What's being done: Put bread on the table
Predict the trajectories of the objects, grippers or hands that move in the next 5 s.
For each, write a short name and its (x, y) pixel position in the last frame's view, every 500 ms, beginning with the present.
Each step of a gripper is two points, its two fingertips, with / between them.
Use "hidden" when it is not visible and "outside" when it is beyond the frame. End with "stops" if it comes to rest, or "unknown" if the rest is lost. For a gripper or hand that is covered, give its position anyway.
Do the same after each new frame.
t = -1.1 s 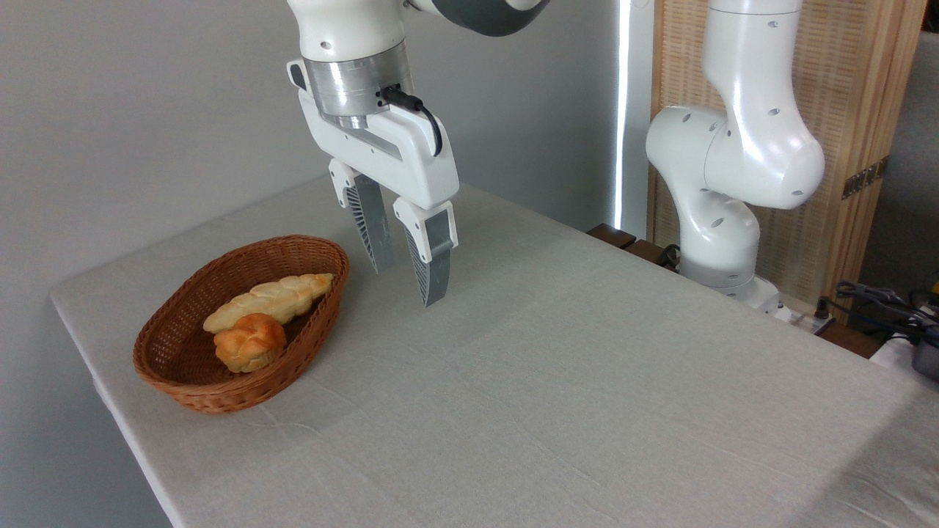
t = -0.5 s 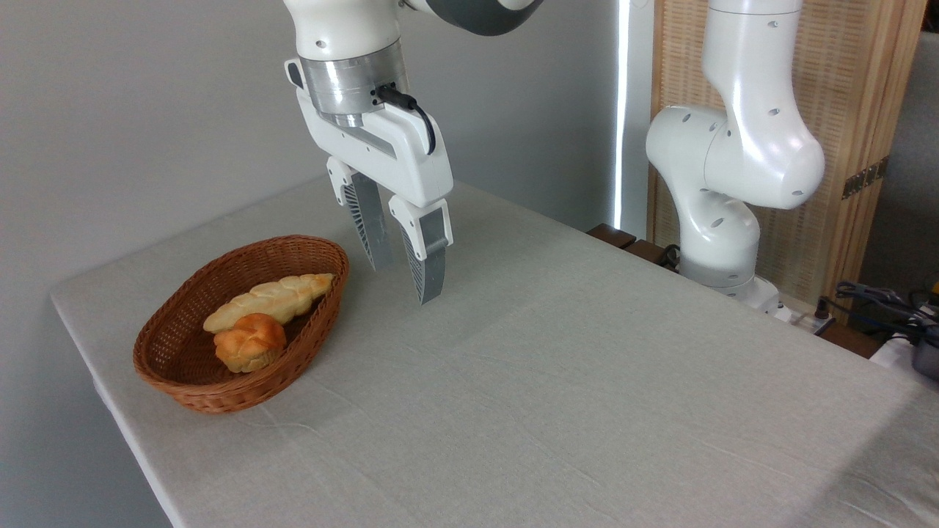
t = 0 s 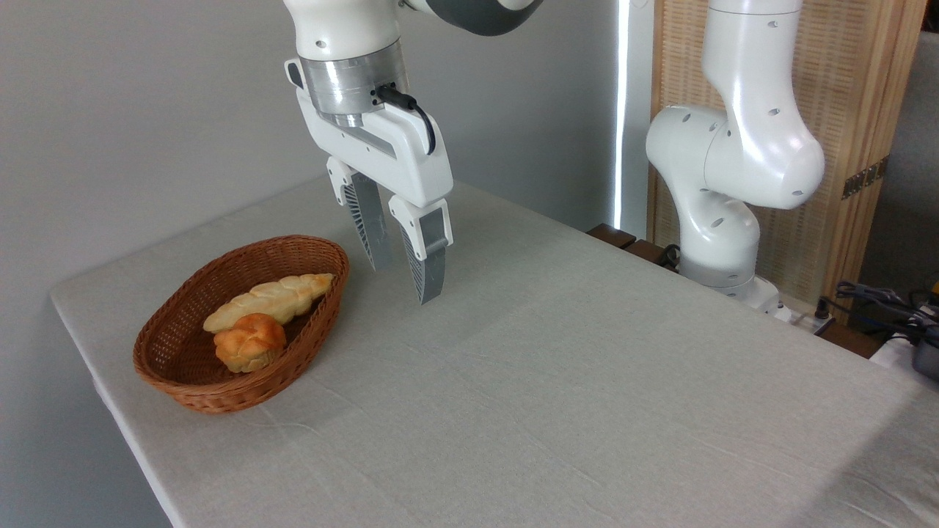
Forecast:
round orange bread roll: (249, 343) (249, 343) (249, 343) (249, 343) (249, 343) (249, 342) (249, 342) (246, 343) (270, 338) (341, 328) (395, 326)
robot gripper: (380, 268)/(428, 299) (377, 266)/(426, 297) (361, 256)/(405, 290) (297, 253)/(335, 292) (235, 285)/(271, 326) (241, 315)/(268, 354) (249, 326)/(269, 362) (246, 326)/(263, 358) (267, 319)/(285, 348) (332, 309)/(360, 333) (373, 304)/(409, 326)

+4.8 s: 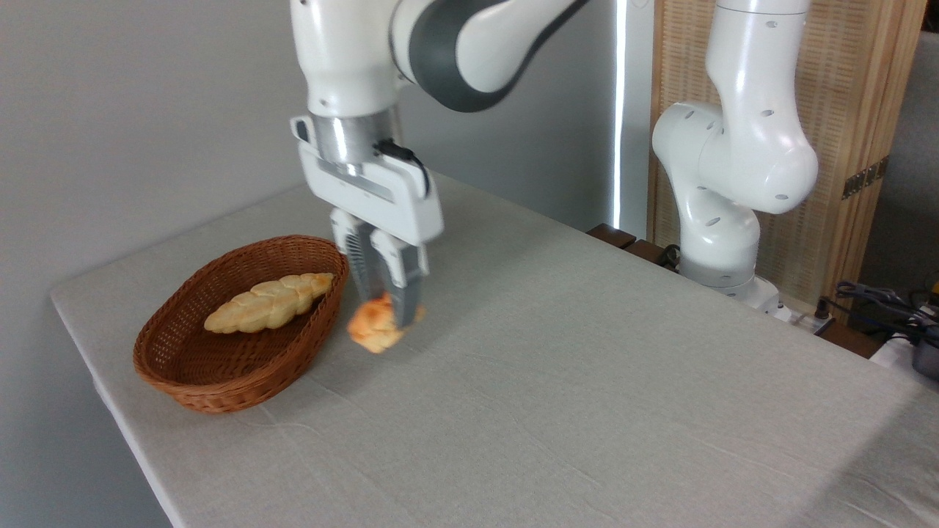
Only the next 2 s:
round orange bread roll: (383, 323) (413, 331) (444, 339) (456, 342) (456, 342)
robot gripper: (371, 304)/(405, 324) (377, 304)/(415, 329) (382, 305)/(426, 334) (374, 273)/(421, 303) (361, 230)/(409, 258)

